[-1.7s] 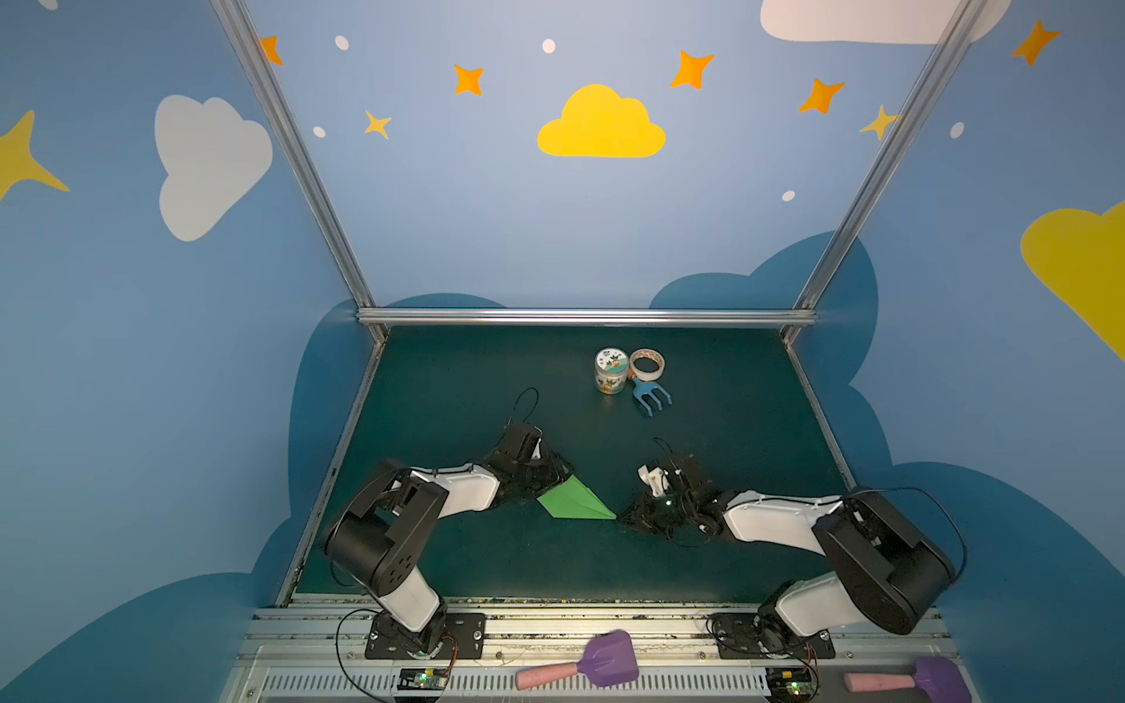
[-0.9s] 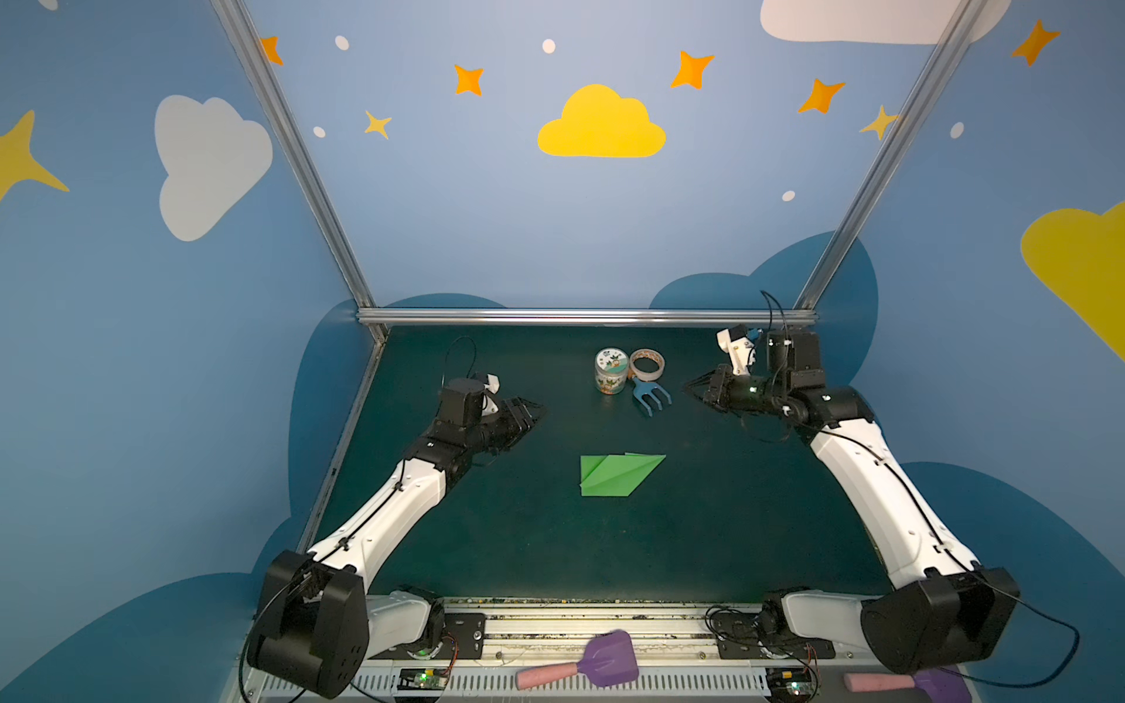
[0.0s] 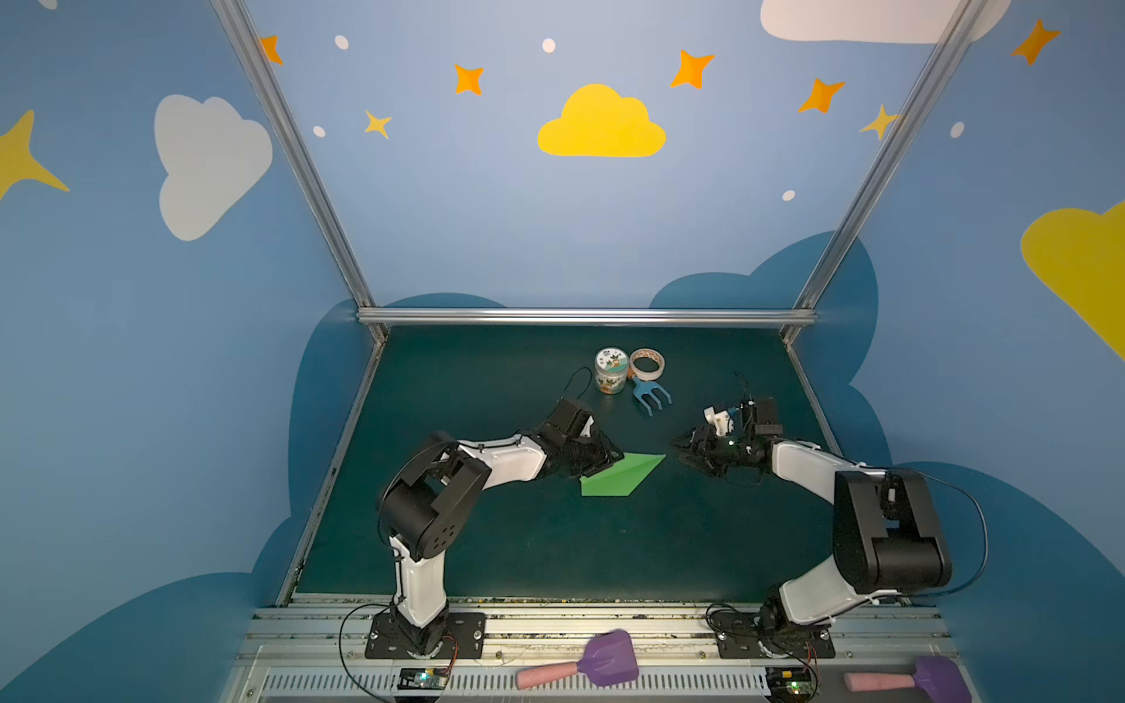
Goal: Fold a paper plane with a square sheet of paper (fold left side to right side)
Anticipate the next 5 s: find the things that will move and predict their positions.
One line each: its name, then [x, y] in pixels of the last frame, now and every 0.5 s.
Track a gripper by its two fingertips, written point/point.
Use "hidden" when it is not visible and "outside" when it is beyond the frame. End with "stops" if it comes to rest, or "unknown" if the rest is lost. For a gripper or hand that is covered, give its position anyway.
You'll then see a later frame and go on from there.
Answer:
green paper sheet: [615, 473] [615, 473] [615, 473] [615, 471] [635, 457] [660, 439] [680, 425] [628, 504] stops
left gripper: [624, 455]/[619, 460] [620, 460]/[616, 463] [619, 460]/[615, 464] [619, 460]/[615, 464] [592, 453]/[588, 459] [558, 445]/[553, 452] [526, 438]/[520, 446] [518, 440]/[512, 449] [551, 462]/[547, 470] [591, 491]/[587, 497] [606, 502]/[602, 507]
right gripper: [673, 443]/[680, 457] [660, 444]/[667, 461] [653, 442]/[660, 455] [648, 441]/[652, 448] [655, 431]/[660, 436] [665, 419]/[671, 423] [637, 426]/[644, 431] [549, 498]/[555, 505] [619, 502]/[624, 513] [641, 487]/[646, 496] [642, 487]/[647, 494]

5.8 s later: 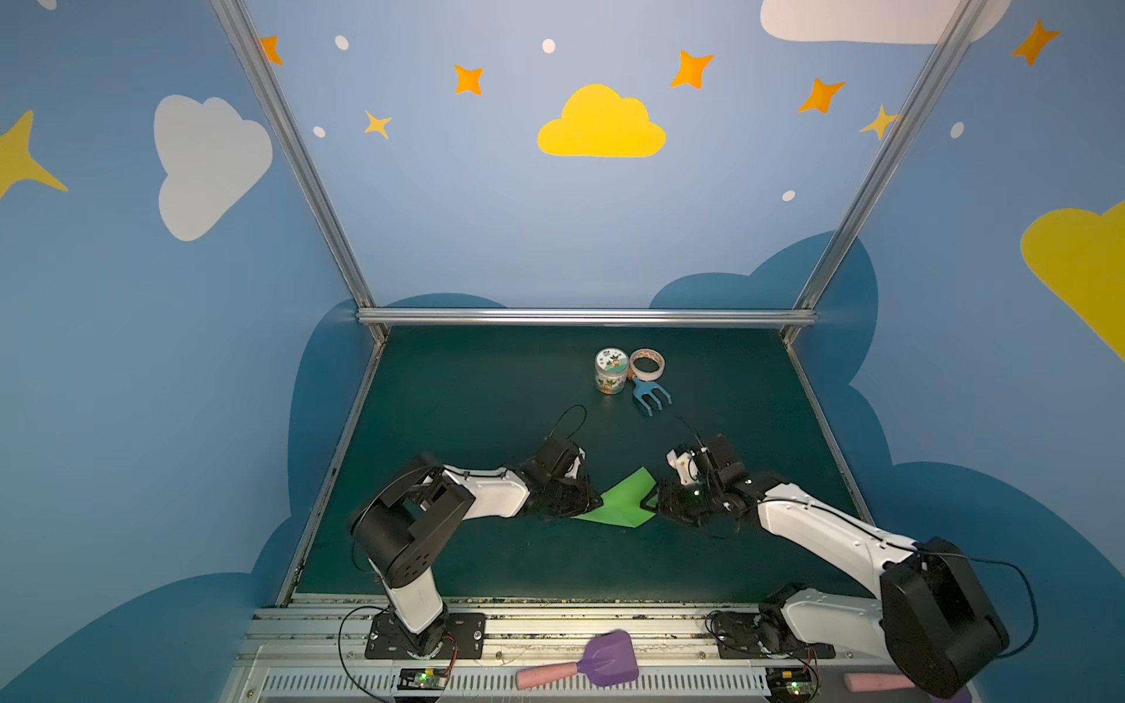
green paper sheet: [624, 503] [624, 502] [624, 501] [624, 501] [622, 498] [620, 495] [618, 492] [617, 494] [616, 492] [615, 491] [614, 482]

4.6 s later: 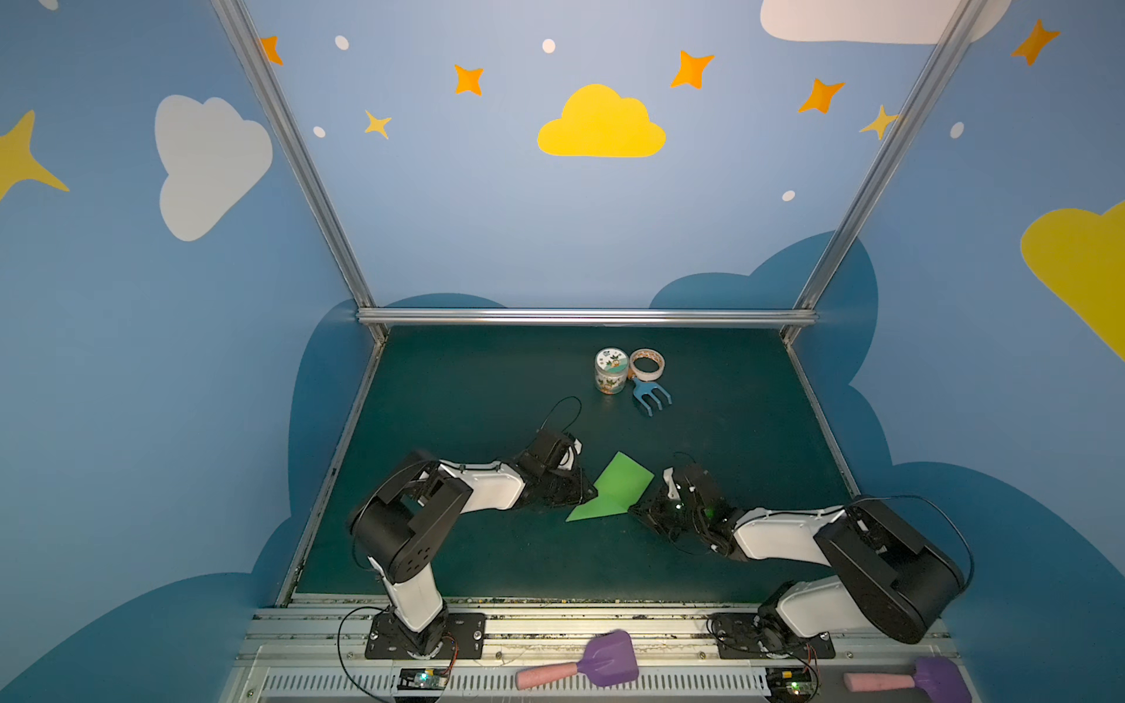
left gripper: [598, 492]/[594, 497] [606, 482]/[603, 489] [617, 503]/[613, 508] [631, 505]/[628, 510] [636, 508]/[633, 513] [631, 502]/[627, 508] [623, 498]/[618, 504] [615, 502]/[611, 508] stops
right gripper: [629, 508]/[640, 520] [631, 490]/[640, 501] [633, 490]/[640, 499] [633, 490]/[640, 499] [633, 490]/[640, 499] [633, 482]/[642, 495] [632, 478]/[642, 493] [631, 488]/[639, 498] [630, 497]/[635, 503] [617, 492]/[622, 497] [610, 489]/[617, 494]

